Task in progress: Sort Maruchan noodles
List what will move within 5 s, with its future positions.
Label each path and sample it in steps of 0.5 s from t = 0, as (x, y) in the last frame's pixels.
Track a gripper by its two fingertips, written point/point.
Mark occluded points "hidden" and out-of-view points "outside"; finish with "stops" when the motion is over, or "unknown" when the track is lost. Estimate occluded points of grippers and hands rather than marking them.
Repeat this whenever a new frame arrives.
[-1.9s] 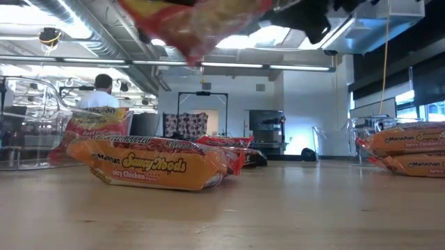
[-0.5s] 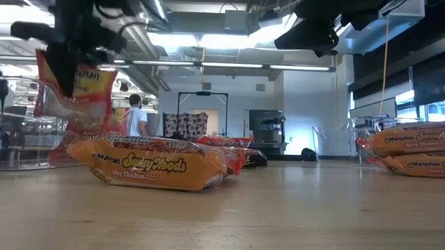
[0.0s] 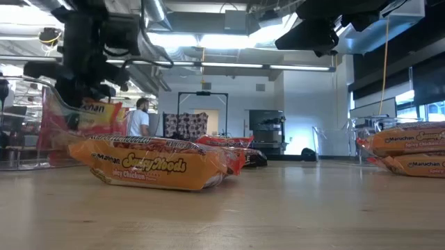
robot's left gripper: (79, 128)/(73, 128) (87, 129)/(78, 130) (98, 115)/(90, 116) (117, 89)/(112, 88) (136, 53)/(133, 39) (165, 21)/outside (167, 63)/(161, 41) (180, 85)/(178, 76) (200, 122)/(202, 124) (209, 116)/(213, 116) (209, 116)/(213, 116)
robot's right gripper: (295, 15)/(278, 43) (294, 16)/(278, 43) (292, 13)/(276, 41) (291, 12)/(274, 42) (289, 15)/(273, 43) (295, 36)/(283, 57) (304, 52)/(295, 68) (253, 89)/(263, 96) (246, 121)/(258, 131) (237, 139)/(248, 152) (231, 133)/(241, 147)

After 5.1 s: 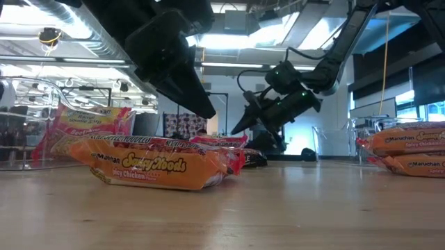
red and yellow beef ramen packet: (218, 143) (217, 142) (217, 141) (220, 135) (227, 130) (225, 141) (224, 144) (224, 144) (224, 144) (224, 144) (217, 148)
black Fire Noodle packet: (238, 158) (238, 158) (238, 158) (238, 158) (259, 159) (270, 159) stops
robot's left gripper: (209, 116)/(213, 116) (211, 115)/(215, 115) (211, 115)/(215, 115) (210, 115)/(214, 115) (212, 102)/(216, 100) (220, 89)/(225, 89) (215, 110)/(218, 111) (215, 126)/(216, 124) (215, 126)/(216, 123) (203, 134)/(206, 135) (188, 148)/(191, 149)
robot's right gripper: (230, 133)/(241, 148) (230, 134)/(236, 143) (233, 136)/(233, 136) (232, 120)/(232, 120) (245, 112)/(245, 112) (247, 112)/(247, 112) (256, 120)/(256, 120) (260, 118)/(260, 118) (253, 111)/(253, 111) (220, 114)/(223, 114) (208, 153)/(213, 144)

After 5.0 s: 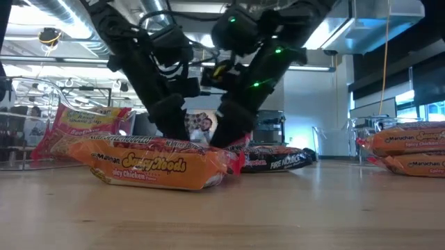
red and yellow beef ramen packet: (217, 148) (211, 154) (214, 153) (219, 153) (219, 153) (219, 154) (220, 153) (219, 143) (225, 128) (236, 104) (238, 88)
black Fire Noodle packet: (271, 159) (276, 157) (280, 158) (284, 159) stops
robot's left gripper: (188, 148)/(191, 149) (189, 149)/(192, 149) (193, 146)/(194, 144) (197, 111)/(196, 102) (197, 109)/(197, 103) (189, 143)/(191, 147) (194, 159)/(196, 165) (199, 157)/(202, 163) (202, 146)/(207, 150) (194, 77)/(195, 70) (209, 70)/(211, 51)
robot's right gripper: (208, 153)/(213, 144) (222, 162)/(222, 150) (222, 154)/(222, 153) (227, 121)/(227, 121) (250, 121)/(250, 121) (252, 133)/(258, 137) (238, 148)/(254, 164) (220, 130)/(229, 148) (215, 124)/(219, 134) (235, 100)/(236, 107) (232, 89)/(231, 95)

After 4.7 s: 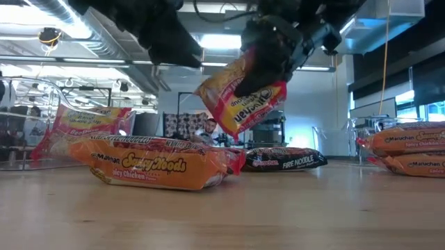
red and yellow beef ramen packet: (241, 94) (237, 85) (234, 78) (225, 48) hidden hidden hidden hidden hidden (235, 66) (232, 76)
robot's left gripper: (200, 64)/(202, 53) (215, 81)/(218, 63) (223, 83)/(224, 72) (211, 54)/(210, 46) outside outside outside outside (186, 16)/outside (191, 33)/(190, 13) (225, 47)/(226, 31)
robot's right gripper: (235, 95)/(234, 100) (229, 83)/(228, 88) (226, 75)/(225, 84) (289, 54)/(284, 68) (261, 42)/(259, 57) outside/(240, 18) outside outside (233, 12)/(234, 16) (241, 79)/(241, 82) (238, 94)/(239, 97)

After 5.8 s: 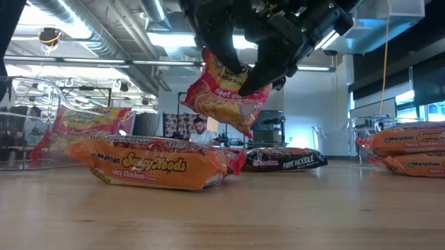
red and yellow beef ramen packet: (81, 135) (81, 135) (81, 135) (81, 135) (81, 135) (84, 135) (89, 135) (94, 135) stops
red and yellow beef ramen packet: (228, 92) (208, 79) (188, 67) (150, 59) (89, 72) (81, 88) (86, 105) (90, 122) (89, 125) (88, 128) (87, 131)
clear plastic bin: (60, 125) (60, 125) (60, 125) (60, 125) (60, 125) (63, 125) (67, 125) stops
robot's left gripper: (235, 81)/(238, 73) (230, 78)/(230, 75) (200, 56)/(200, 54) (162, 37)/(160, 34) (97, 55)/(92, 51) (92, 92)/(87, 90) (102, 100)/(98, 98) (96, 115)/(94, 113) (95, 114)/(92, 113) (104, 104)/(101, 101) (140, 54)/(138, 41)
robot's right gripper: (239, 94)/(240, 97) (241, 89)/(242, 94) (267, 50)/(267, 59) (286, 54)/(284, 63) (280, 52)/(279, 62) (276, 48)/(276, 58) (276, 48)/(276, 58) (276, 48)/(276, 58) (276, 48)/(276, 58) (276, 48)/(276, 58) (271, 42)/(272, 55)

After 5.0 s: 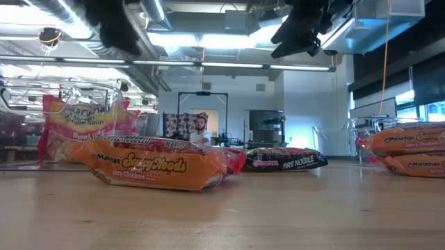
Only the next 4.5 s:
red and yellow beef ramen packet: hidden hidden hidden hidden hidden hidden hidden hidden (3, 101) (56, 115)
black noodle packet: hidden hidden hidden hidden hidden hidden hidden hidden (7, 144) (50, 176)
robot's left gripper: (140, 54)/(138, 41) (151, 53)/(144, 30) (110, 56)/(84, 19) (106, 35)/outside outside outside outside outside outside outside
robot's right gripper: (271, 42)/(272, 55) (273, 38)/(268, 65) (255, 55)/(253, 86) (232, 14)/(232, 57) outside/(232, 46) (235, 3)/(230, 44) (234, 4)/(229, 45) (234, 5)/(229, 45) (234, 5)/(229, 45) outside/(221, 62)

